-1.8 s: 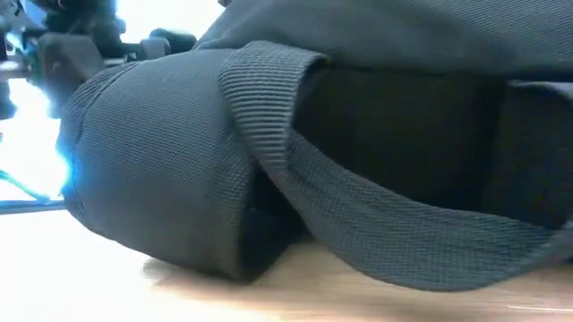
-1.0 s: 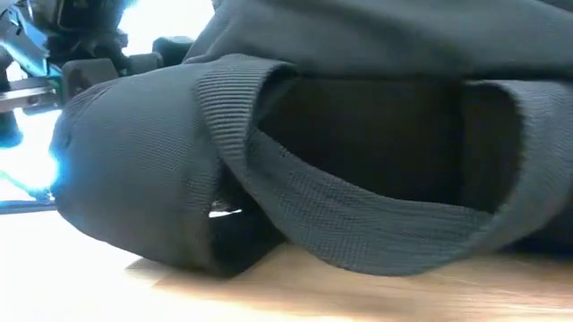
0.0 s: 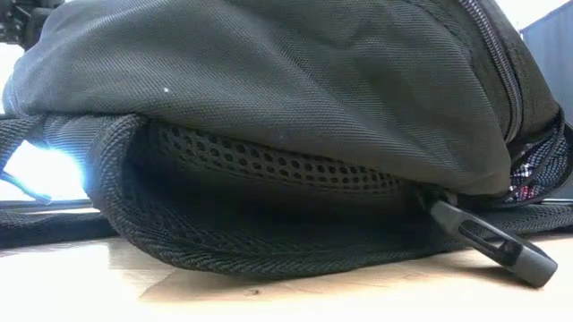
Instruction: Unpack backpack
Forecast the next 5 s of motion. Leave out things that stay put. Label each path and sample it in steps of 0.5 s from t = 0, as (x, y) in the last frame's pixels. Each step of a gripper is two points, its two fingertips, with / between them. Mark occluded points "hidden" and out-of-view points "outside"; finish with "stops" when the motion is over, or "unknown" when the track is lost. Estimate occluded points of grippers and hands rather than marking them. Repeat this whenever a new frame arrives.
black backpack: (286, 121) (287, 121) (300, 125) (304, 134) (311, 135) (412, 148) (425, 152) stops
left gripper: (121, 89)/(148, 80) (121, 94)/(148, 85) outside outside outside (167, 120)/(171, 113) (166, 125)/(171, 118) (163, 144)/(173, 136) (169, 179)/(191, 167) (198, 180)/(207, 171) (184, 205)/(194, 198)
right gripper: outside outside outside outside outside outside (272, 58)/(286, 63) (227, 60)/(242, 68) (216, 71)/(235, 78) stops

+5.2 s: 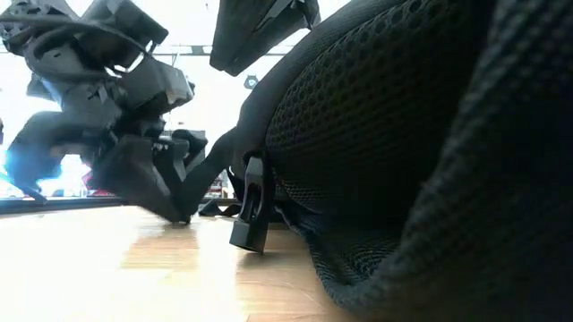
left gripper: (177, 222)/(189, 217) (191, 167)/(201, 160) (187, 90)/(197, 82) (201, 35)/(211, 26) (204, 18)/(215, 9) (204, 20)/(217, 13) (191, 41)/(212, 39) (172, 71)/(201, 74) (166, 86)/(196, 89) (158, 77)/(192, 84) (166, 87)/(200, 92)
right gripper: (214, 67)/(233, 75) (215, 68)/(233, 75) (210, 32)/(228, 38) (230, 36)/(246, 35) (237, 60)/(261, 54) (263, 24)/(279, 23) (296, 14)/(307, 15) (322, 31)/(335, 33) (323, 51)/(336, 53) (305, 43)/(328, 49) (271, 46)/(301, 55)

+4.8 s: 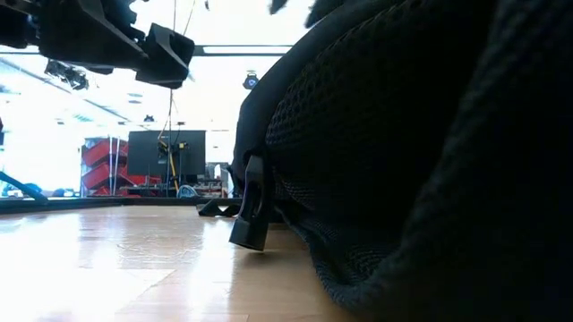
black backpack: (425, 152) (425, 152) (438, 160) (448, 164) (448, 161) (457, 161) (457, 161) (439, 165) (416, 170) (414, 168) (412, 165)
left gripper: (146, 64)/(186, 77) (197, 122)/(221, 116) (222, 121)/(241, 108) (244, 124)/(262, 108) (272, 156)/(290, 136) (292, 197)/(304, 174) (299, 190)/(307, 177) (285, 186)/(294, 174) (272, 189)/(282, 178) (269, 193)/(279, 181) (264, 197)/(275, 184)
right gripper: (273, 13)/(309, 26) (268, 95)/(290, 97) (359, 125)/(376, 124) (407, 139)/(422, 137) (354, 152)/(369, 150) (329, 165)/(344, 164) (324, 168)/(339, 166) (340, 165)/(356, 164) (315, 187)/(333, 187) (327, 179)/(345, 178) (342, 163)/(360, 161)

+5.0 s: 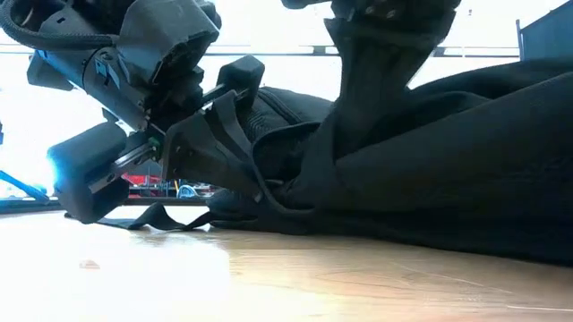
black backpack: (412, 165) (417, 169) (425, 157) (423, 154) (421, 151) (417, 146) (411, 140) (405, 133) (394, 118) (320, 117) (286, 130)
left gripper: (264, 197)/(275, 184) (251, 191)/(259, 180) (222, 179)/(229, 170) (183, 112)/(216, 107) (162, 64)/(215, 62) (222, 91)/(261, 81) (276, 108)/(297, 93) (270, 103)/(281, 90) (224, 91)/(233, 82) (163, 63)/(172, 55) (148, 29)/(160, 25)
right gripper: (342, 163)/(360, 161) (445, 140)/(462, 138) (466, 94)/(483, 94) (397, 85)/(414, 86) (332, 71)/(352, 68) (300, 40)/(327, 28) (280, 18)/(309, 5) (269, 6)/(296, 0) outside outside (428, 13)/(442, 17)

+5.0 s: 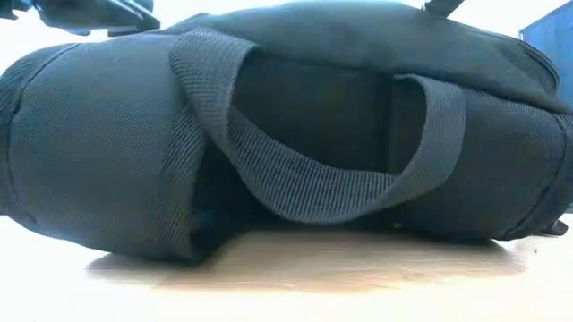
black backpack: (286, 130) (281, 130) (279, 132) (273, 134) (217, 107) (200, 105) (201, 110) (188, 112) stops
left gripper: (148, 29)/(160, 25) (156, 32)/(186, 21) (179, 67)/(260, 49) (224, 85)/(260, 72) outside outside outside outside outside outside outside
right gripper: (428, 13)/(442, 17) (406, 20)/(419, 24) (397, 21)/(412, 25) (397, 15)/(410, 22) (417, 36)/(429, 42) (414, 66)/(426, 70) (394, 69)/(408, 70) (377, 55)/(390, 55) (376, 50)/(388, 50) (388, 83)/(400, 87) (401, 96)/(414, 108)

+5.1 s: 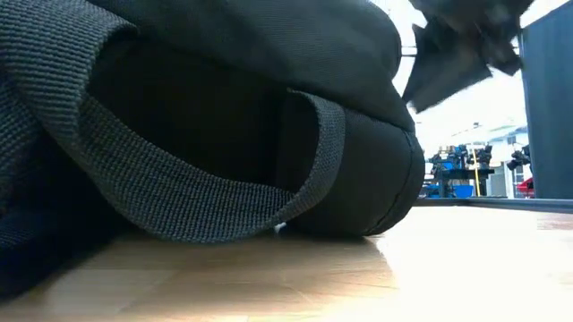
black backpack: (188, 112) (188, 112) (188, 112) (184, 112) (177, 111) (176, 109) (168, 100) (167, 100) (162, 103) (157, 105) (152, 107)
right gripper: (404, 99)/(416, 112) (381, 106)/(396, 127) (359, 111)/(377, 138) (341, 104)/(359, 134) (326, 97)/(344, 131) (322, 89)/(340, 123) (306, 70)/(322, 98) (300, 64)/(315, 94) (304, 62)/(319, 92) (309, 60)/(323, 91) (313, 58)/(327, 89)

